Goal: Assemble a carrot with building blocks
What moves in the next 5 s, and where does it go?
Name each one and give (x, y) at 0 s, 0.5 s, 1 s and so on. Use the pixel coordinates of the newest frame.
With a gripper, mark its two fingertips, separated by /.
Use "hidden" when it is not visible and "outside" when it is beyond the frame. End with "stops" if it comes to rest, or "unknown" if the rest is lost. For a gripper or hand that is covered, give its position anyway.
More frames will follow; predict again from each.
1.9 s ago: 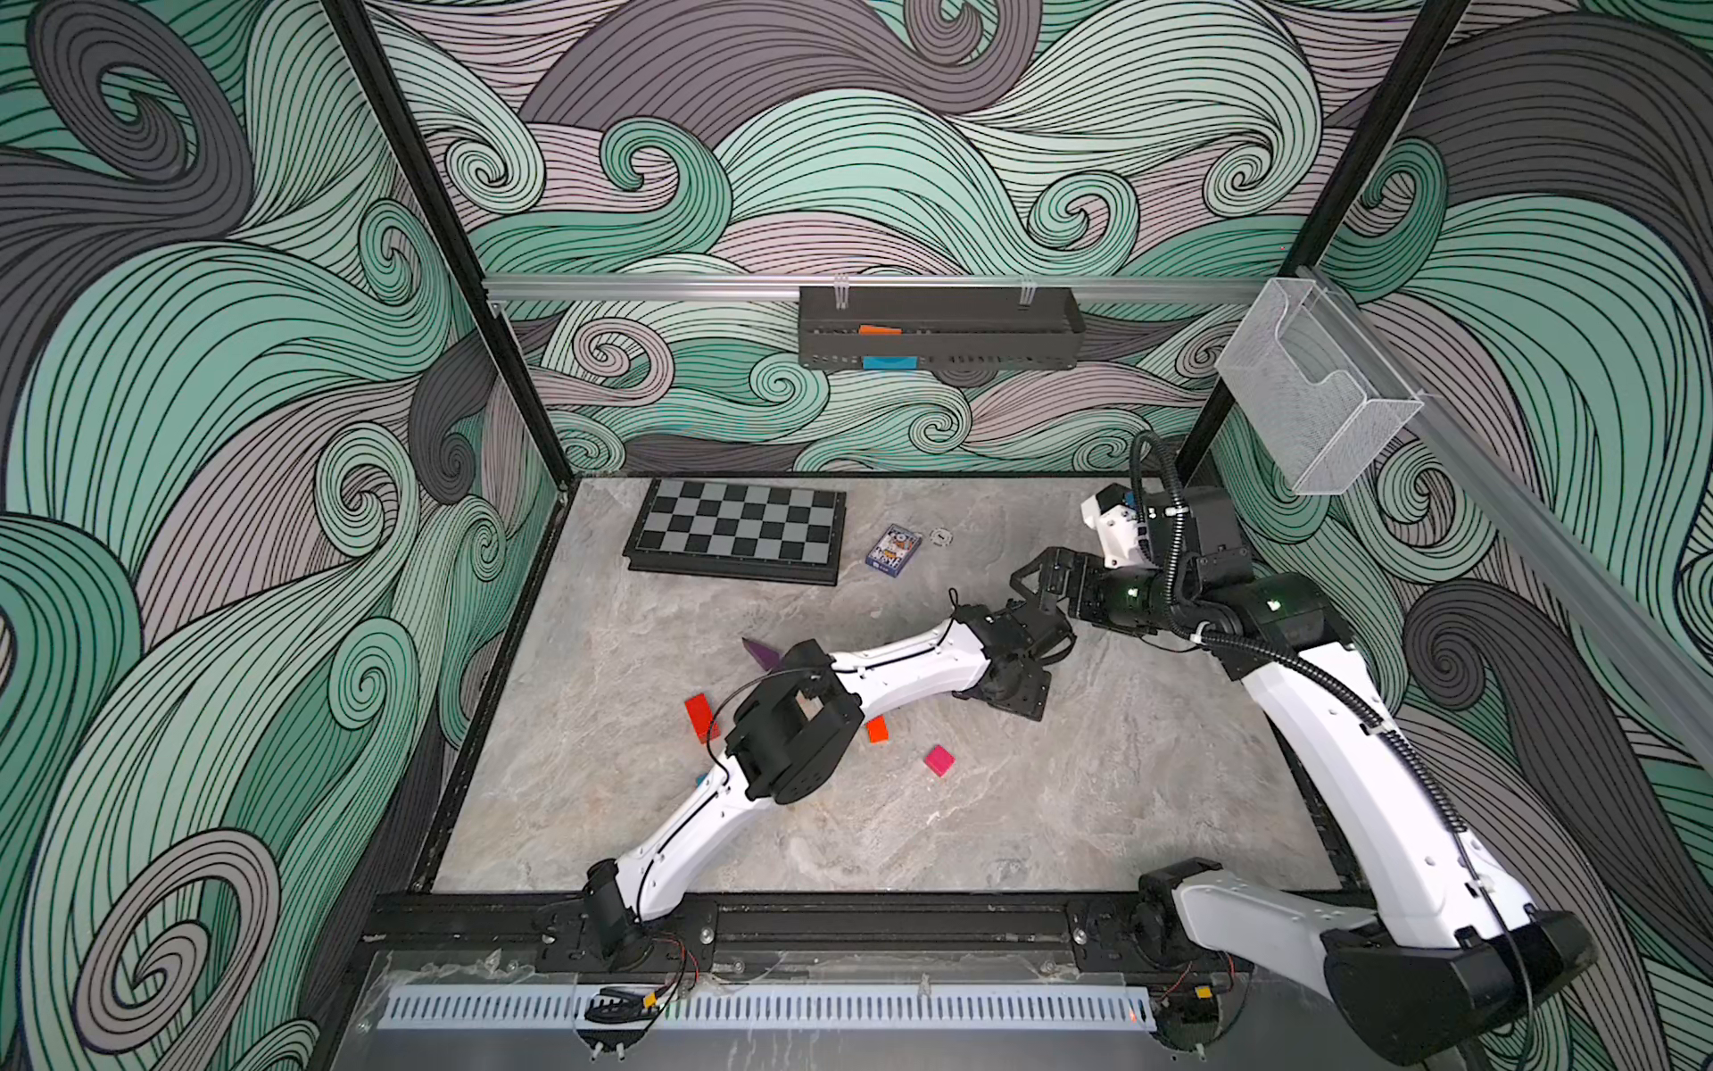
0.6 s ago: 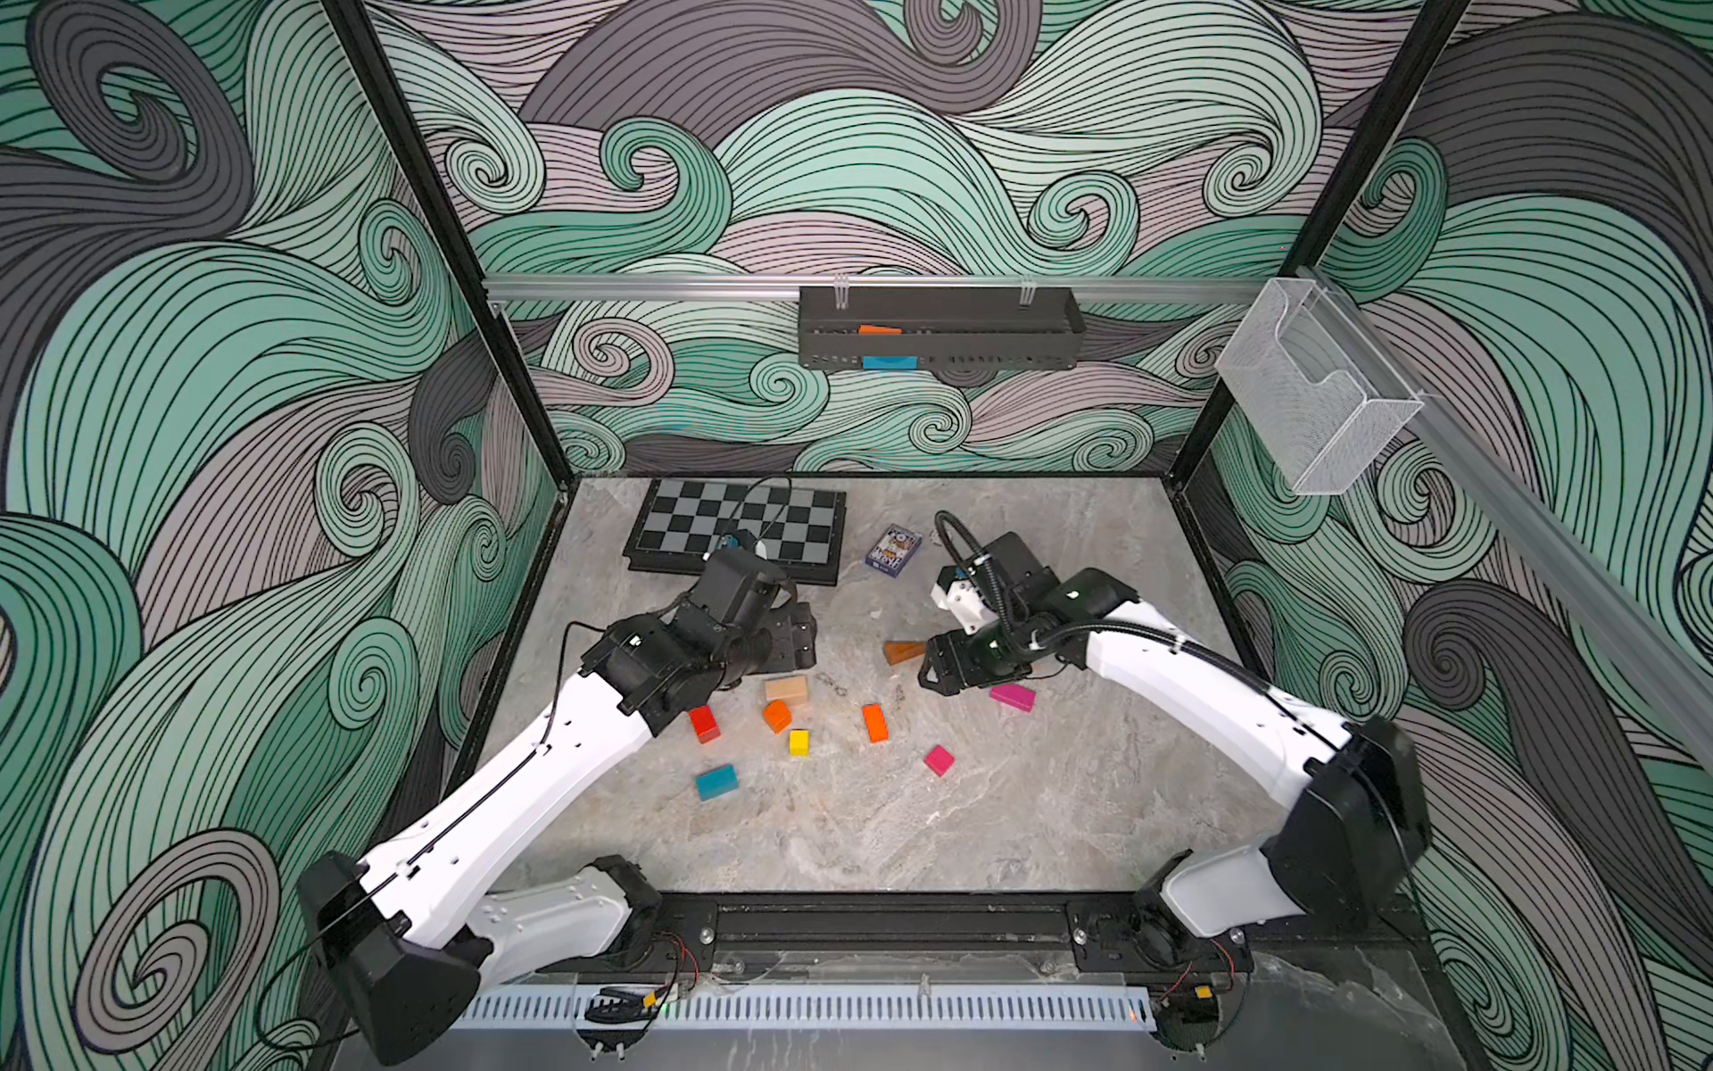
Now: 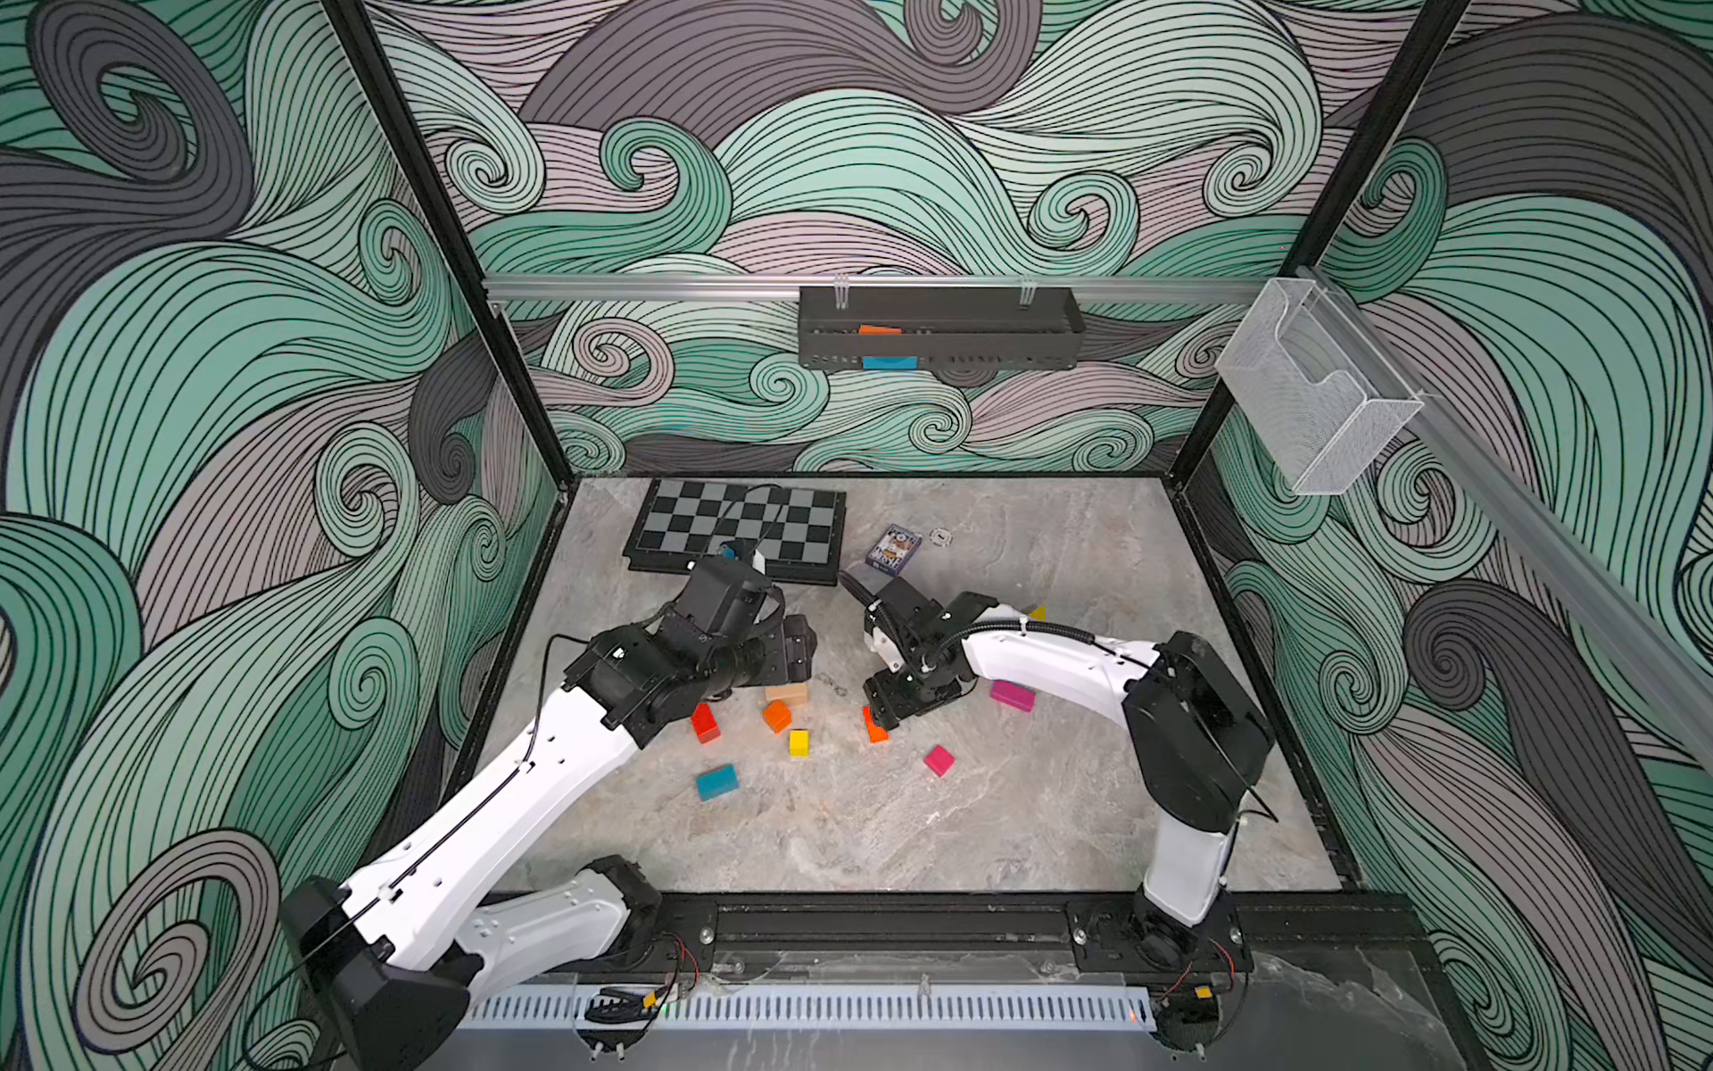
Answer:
orange rectangular block: (875, 723) (875, 723) hidden hidden hidden (1014, 734) (1014, 734) hidden hidden hidden (1028, 718)
right gripper: (867, 699)/(886, 726) (854, 712)/(875, 742) (856, 712)/(878, 739) (915, 683)/(934, 710) (949, 705)/(975, 716) (982, 727)/(1017, 723) (996, 728)/(1036, 720) (988, 748)/(1046, 743) (1003, 750)/(1057, 742) (1009, 730)/(1060, 724) (1009, 719)/(1056, 714)

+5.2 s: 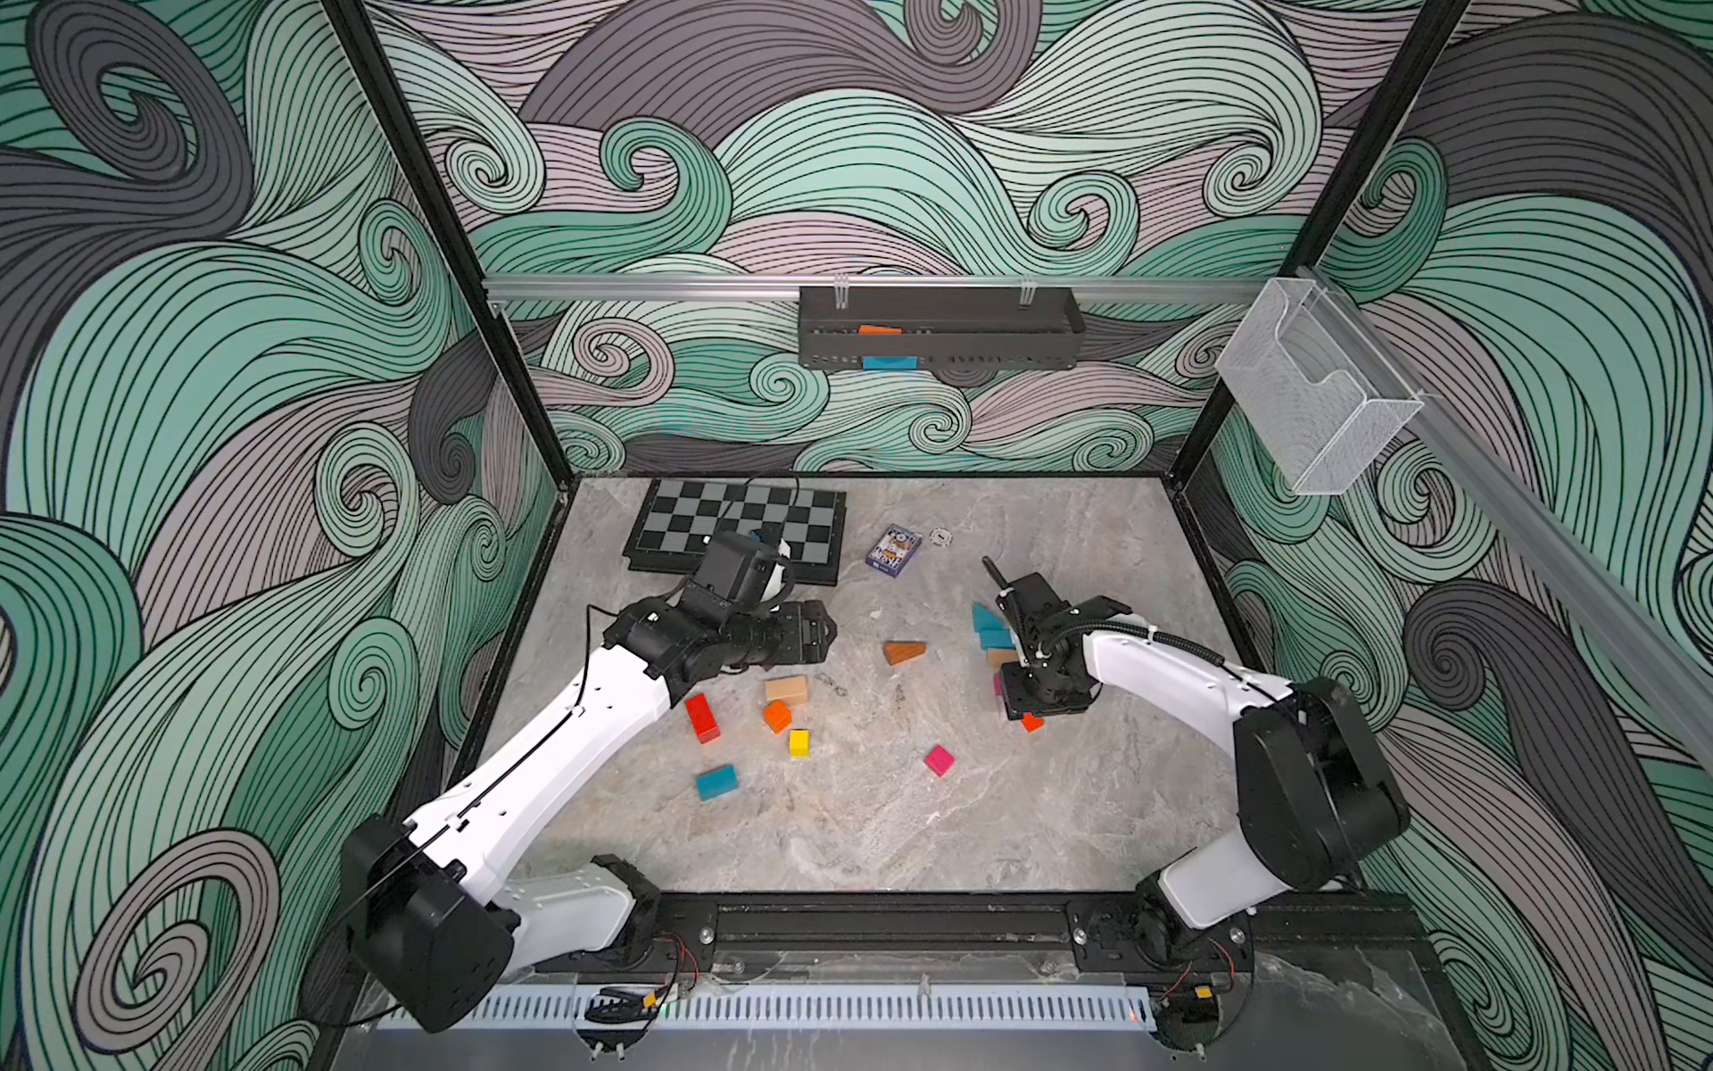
left gripper: (824, 661)/(830, 619) (824, 659)/(830, 619) (827, 661)/(835, 621) (832, 676)/(852, 638) (832, 679)/(855, 642) (849, 708)/(873, 669) (885, 767)/(909, 725) (918, 794)/(943, 752) (940, 794)/(968, 755) (946, 795)/(975, 758) (971, 795)/(1001, 758)
right gripper: (1009, 715)/(1055, 710) (1009, 718)/(1057, 715) (1017, 723)/(1057, 739) (1008, 718)/(1045, 748) (1010, 713)/(1049, 750) (1011, 696)/(1048, 730) (1010, 666)/(1041, 689) (1019, 644)/(1045, 666) (1027, 628)/(1050, 655) (1032, 628)/(1056, 658) (1035, 615)/(1059, 645)

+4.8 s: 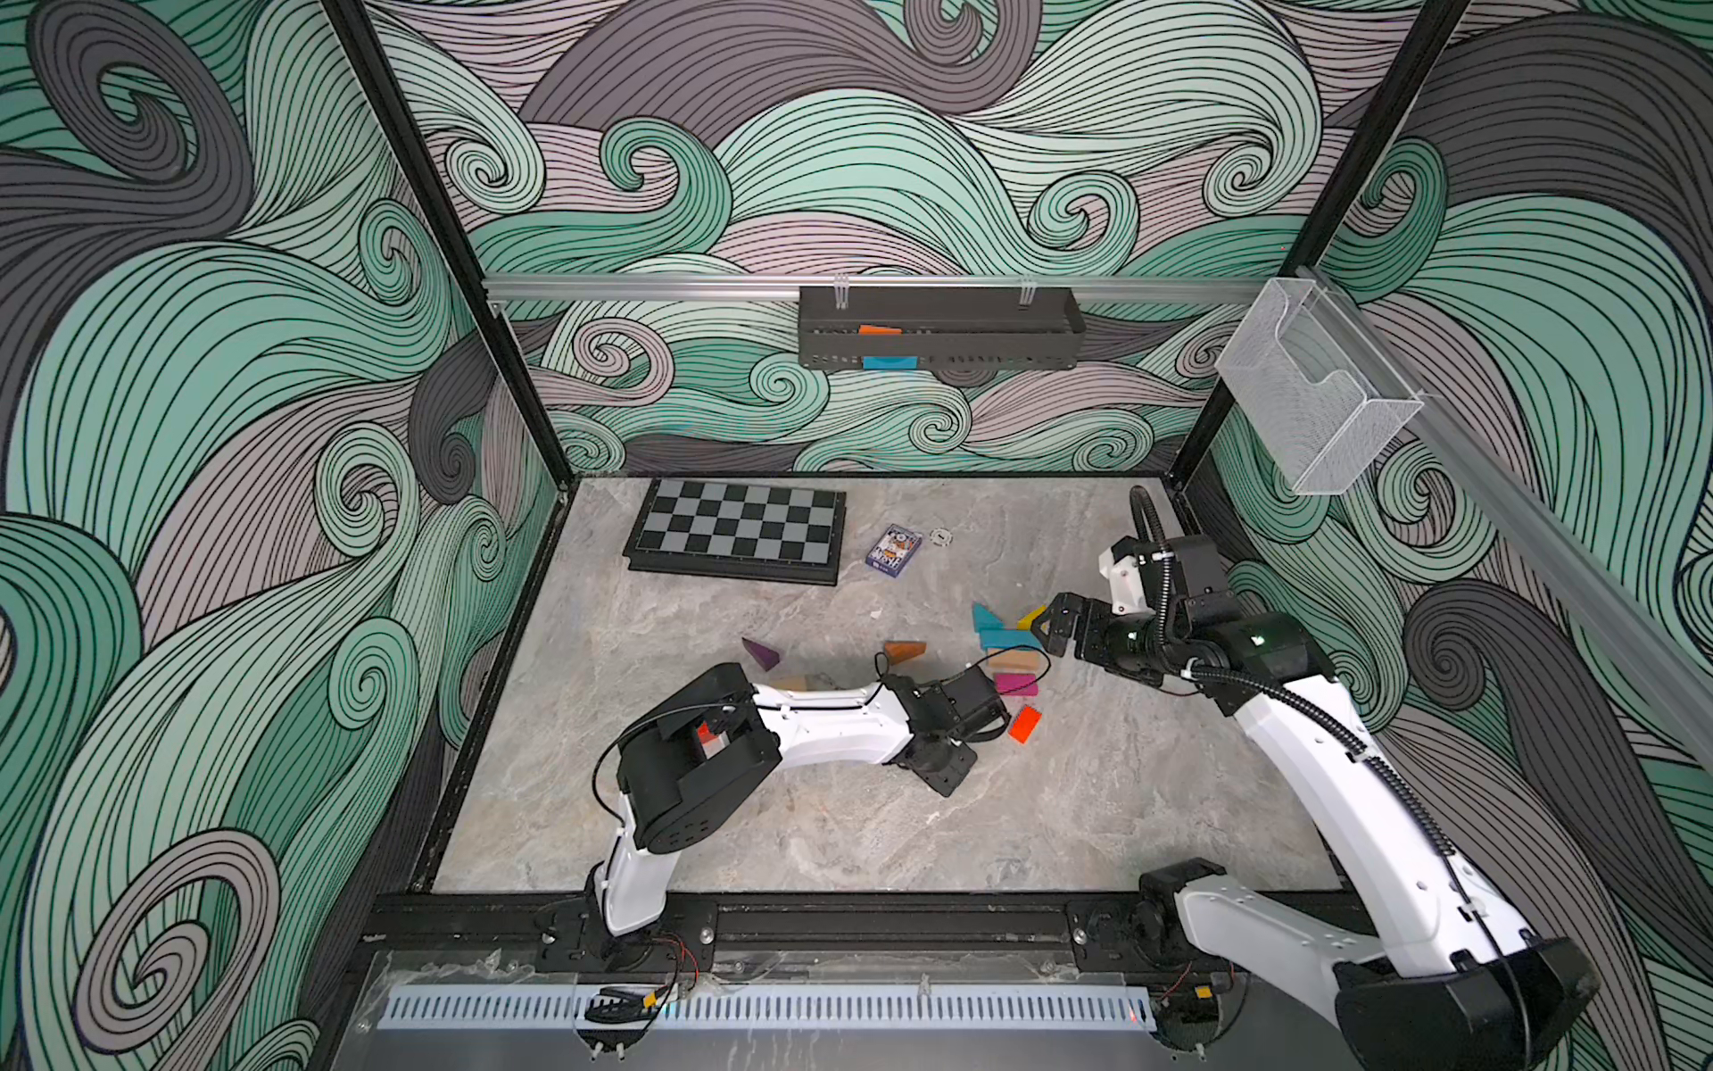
left gripper: (947, 795)/(977, 758) (1007, 795)/(1038, 760) (1039, 797)/(1071, 764) (1034, 784)/(1066, 752) (1026, 770)/(1058, 740) (1022, 764)/(1055, 735) (1019, 768)/(1051, 739) (969, 750)/(998, 714) (888, 721)/(911, 677) (850, 714)/(871, 669) (842, 712)/(863, 668)
right gripper: (1033, 627)/(1057, 656) (1037, 598)/(1061, 627) (1037, 586)/(1063, 616) (1036, 586)/(1063, 616) (1036, 586)/(1063, 616) (1035, 585)/(1061, 615) (1034, 579)/(1060, 608) (1041, 575)/(1065, 605) (1035, 632)/(1063, 652) (1021, 702)/(1056, 708) (1018, 721)/(1058, 721)

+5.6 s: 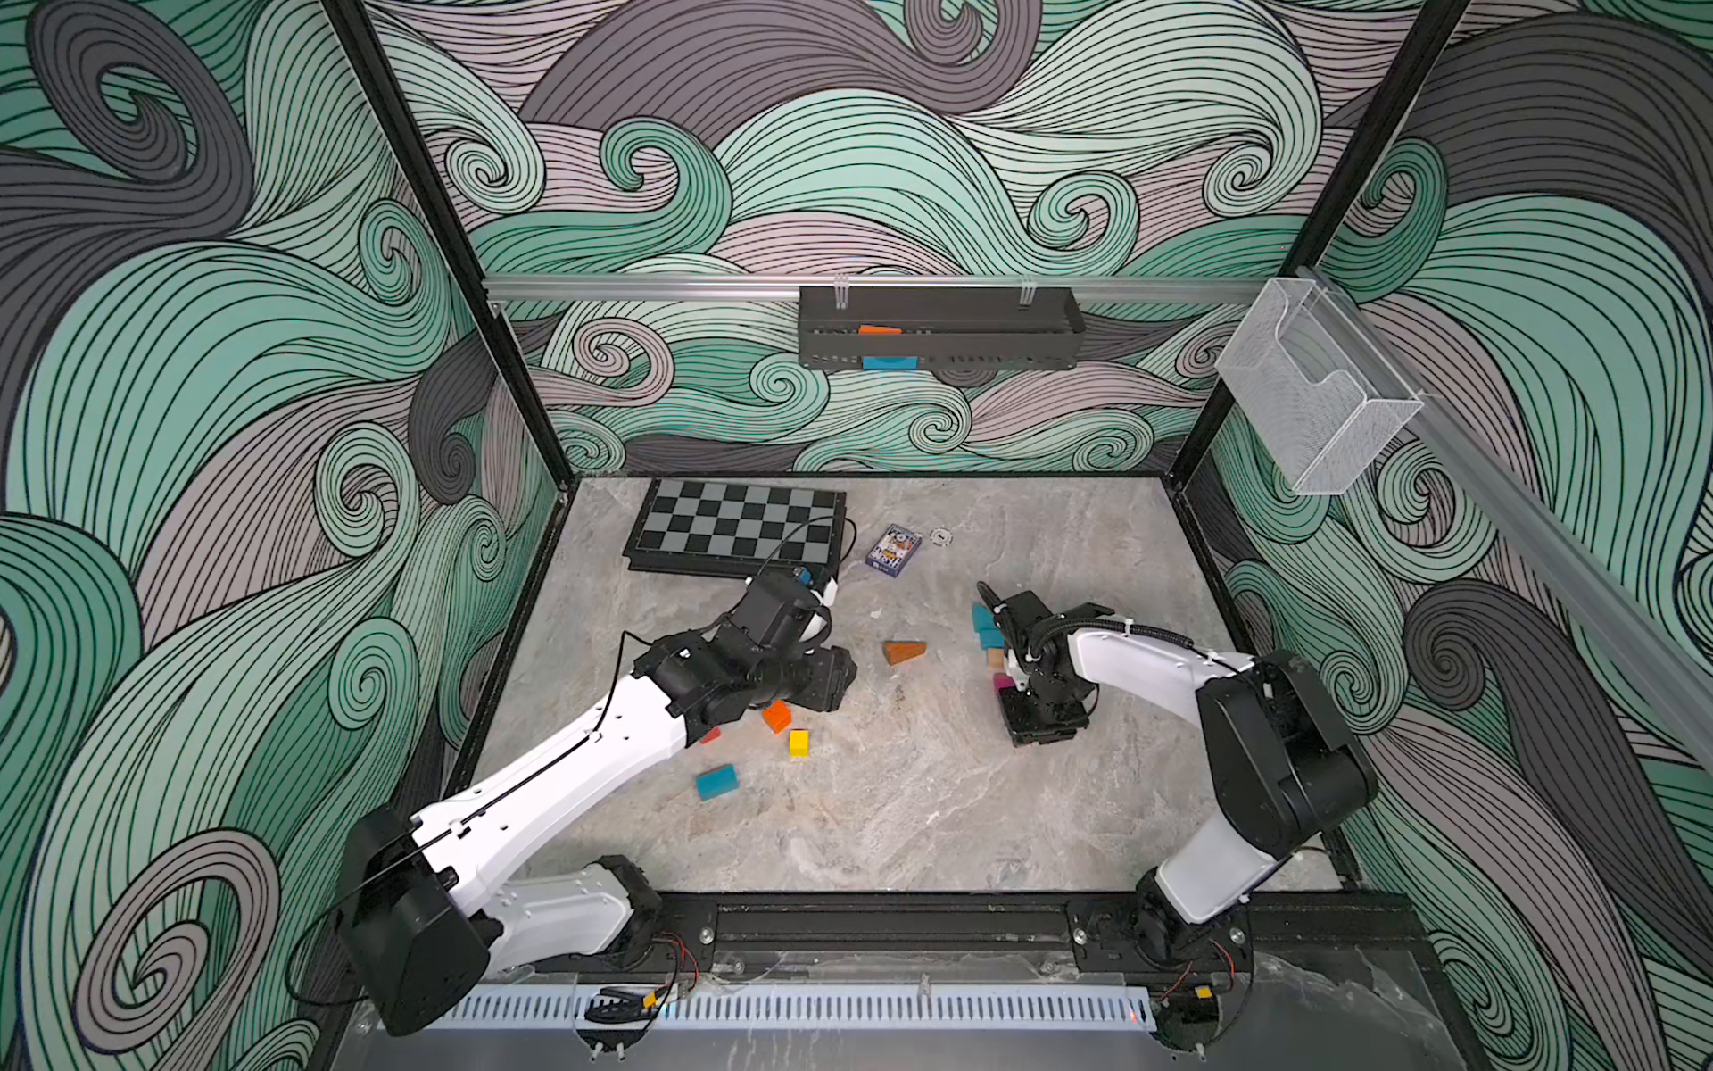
right gripper: (1014, 742)/(1060, 736) (1017, 739)/(1063, 735) (1020, 736)/(1065, 734) (1016, 731)/(1062, 728) (1012, 723)/(1057, 723) (1009, 720)/(1055, 720) (1006, 718)/(1055, 718) stops

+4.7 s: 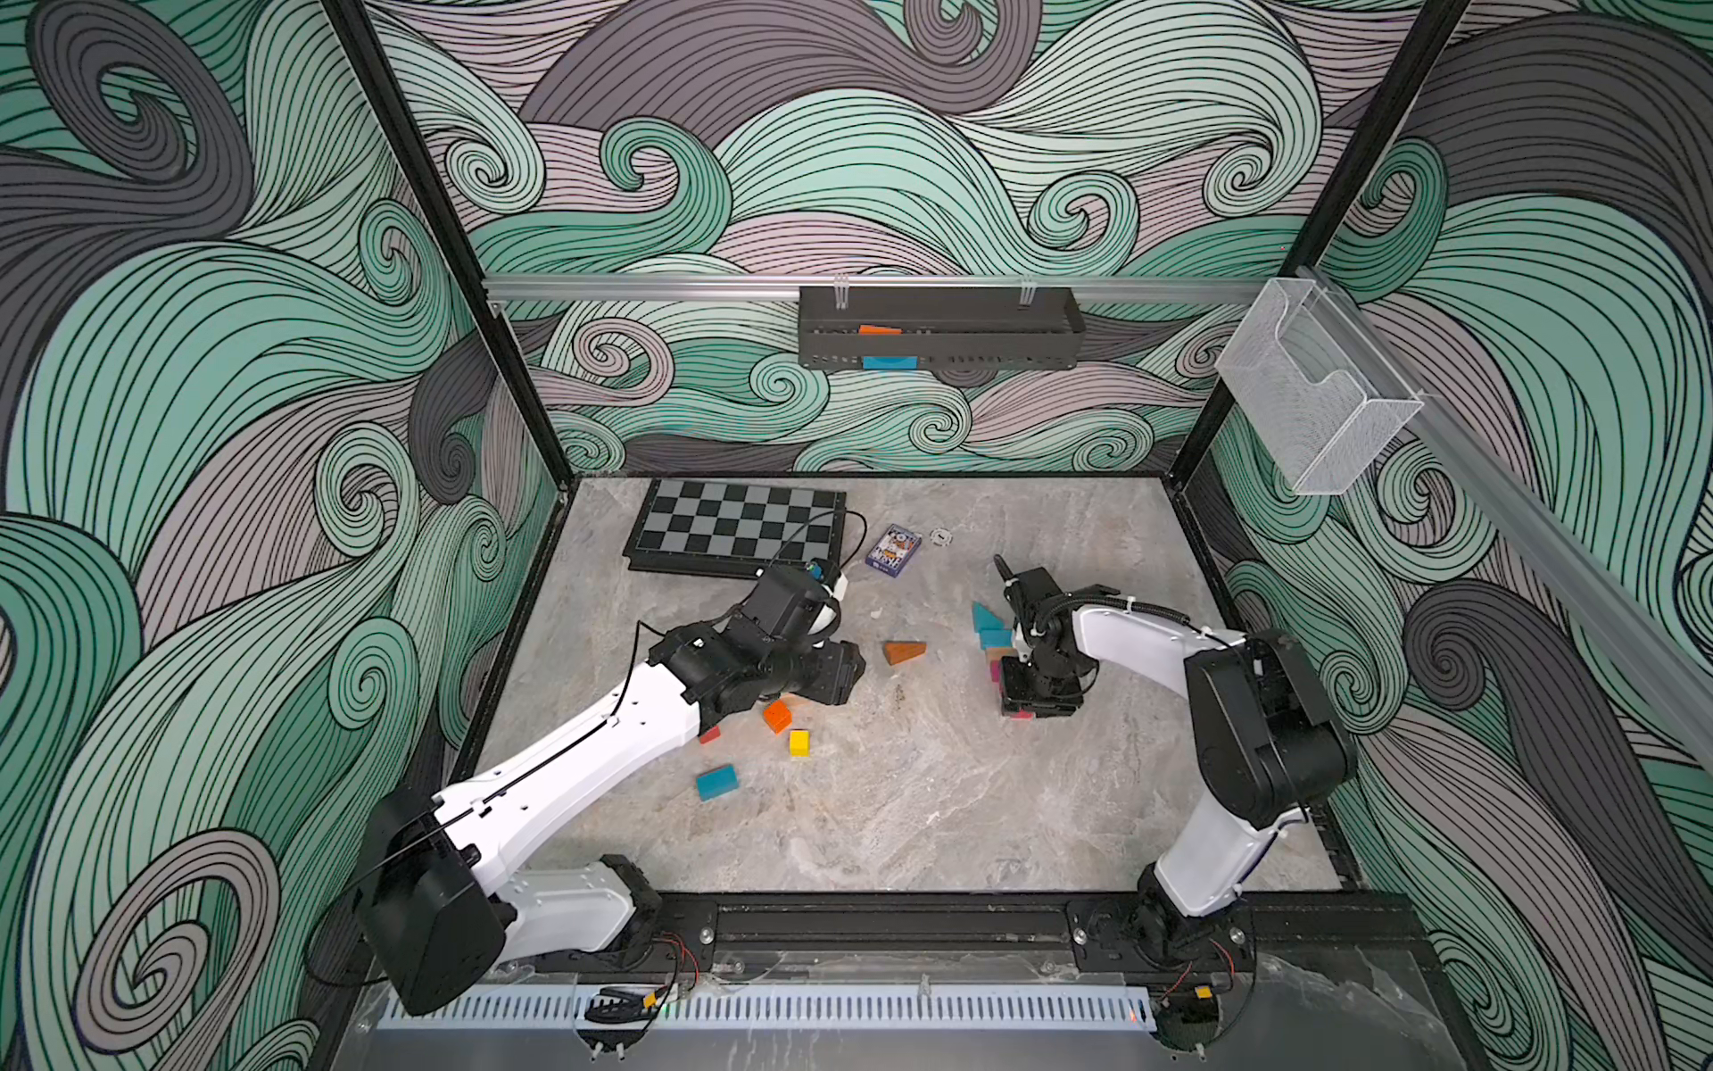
left gripper: (840, 702)/(862, 659) (843, 699)/(865, 656) (834, 682)/(852, 639) (822, 667)/(835, 624) stops
right gripper: (1004, 710)/(1055, 715) (998, 704)/(1057, 710) (1011, 644)/(1062, 649) (1025, 602)/(1068, 610) stops

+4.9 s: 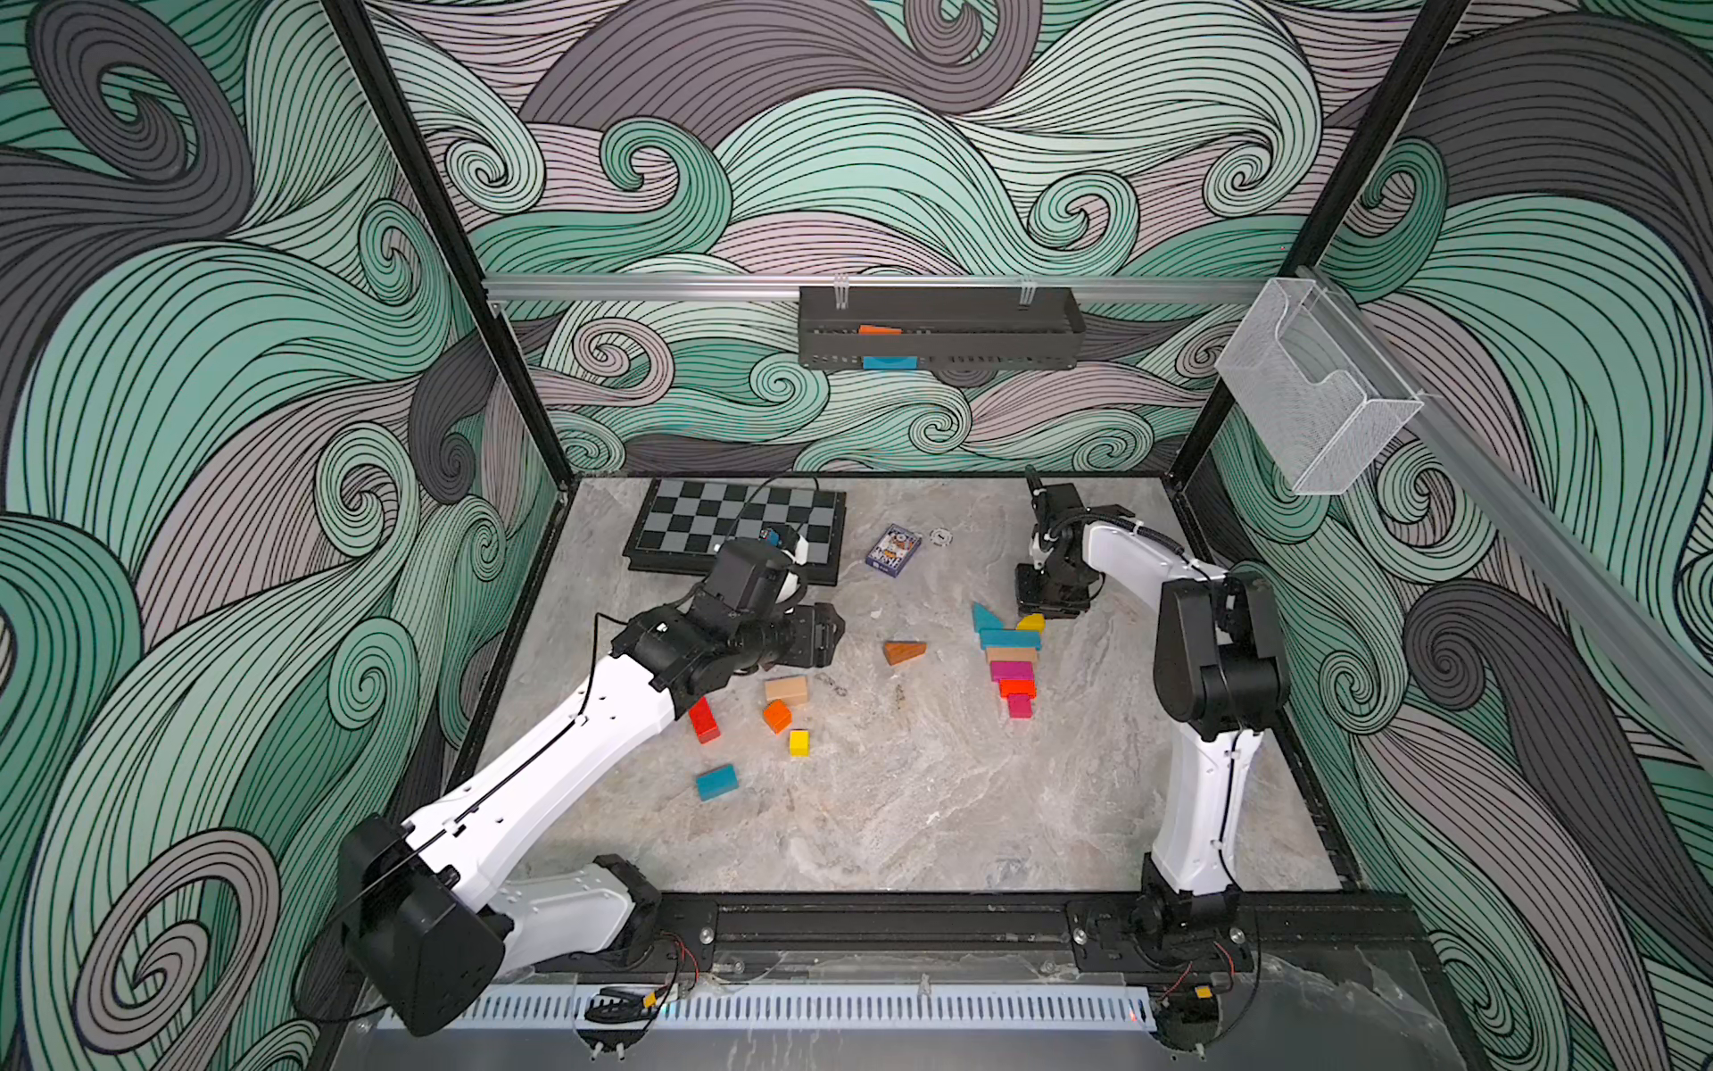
purple triangular block: hidden hidden (760, 653) (760, 653) (760, 655) (760, 659) (760, 661) (761, 662) (773, 663) (812, 645) (830, 643)
left gripper: (830, 664)/(843, 621) (816, 656)/(824, 613) (747, 667)/(757, 629) (724, 679)/(762, 644) (733, 670)/(772, 645) (738, 666)/(770, 647) (741, 663)/(777, 645) (744, 663)/(778, 645) (760, 668)/(784, 653) (796, 648)/(822, 636) (814, 645)/(843, 635)
right gripper: (1020, 610)/(1060, 616) (1004, 592)/(1055, 597) (889, 616)/(918, 610) (876, 636)/(910, 626) (874, 645)/(907, 634) (874, 647)/(910, 637) (873, 639)/(922, 638) (885, 616)/(936, 640) stops

